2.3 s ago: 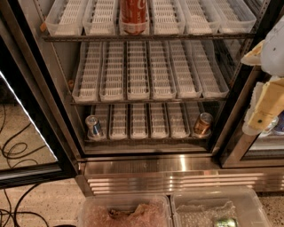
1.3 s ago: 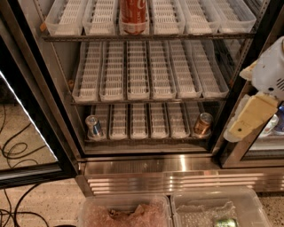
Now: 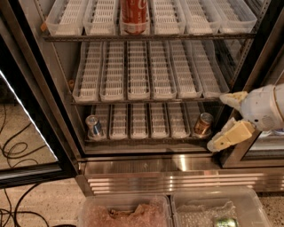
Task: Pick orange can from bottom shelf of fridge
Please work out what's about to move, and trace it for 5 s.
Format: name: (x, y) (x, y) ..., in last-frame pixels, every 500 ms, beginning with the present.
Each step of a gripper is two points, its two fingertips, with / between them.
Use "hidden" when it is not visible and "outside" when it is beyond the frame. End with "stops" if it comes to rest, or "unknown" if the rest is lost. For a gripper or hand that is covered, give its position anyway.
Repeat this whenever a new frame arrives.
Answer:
robot gripper: (209, 147)/(221, 98) (208, 150)/(218, 102) (199, 151)/(209, 108) (185, 149)/(200, 115) (176, 142)/(198, 120) (169, 147)/(197, 125) (156, 156)/(191, 135) (145, 164)/(186, 144) (143, 163)/(186, 144) (135, 164)/(184, 150) (132, 164)/(182, 151)

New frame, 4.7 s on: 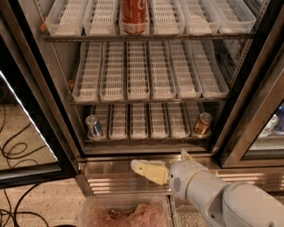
robot gripper: (133, 164)/(183, 152) (133, 162)/(184, 151) (137, 156)/(190, 149) (136, 155)/(190, 149) (115, 155)/(168, 148) (91, 158)/(144, 150) (86, 162)/(140, 156) (80, 166)/(132, 169) (91, 157)/(139, 170) (111, 150)/(154, 174) (121, 150)/(162, 179)

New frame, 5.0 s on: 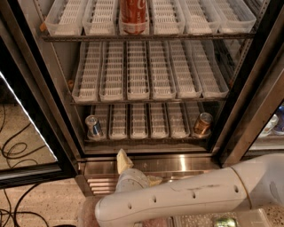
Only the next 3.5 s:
robot gripper: (121, 150)/(162, 179) (124, 146)/(156, 179) (129, 141)/(148, 181) (127, 142)/(145, 182) (123, 141)/(135, 180) (117, 140)/(125, 178) (114, 140)/(122, 177) (114, 140)/(122, 178)

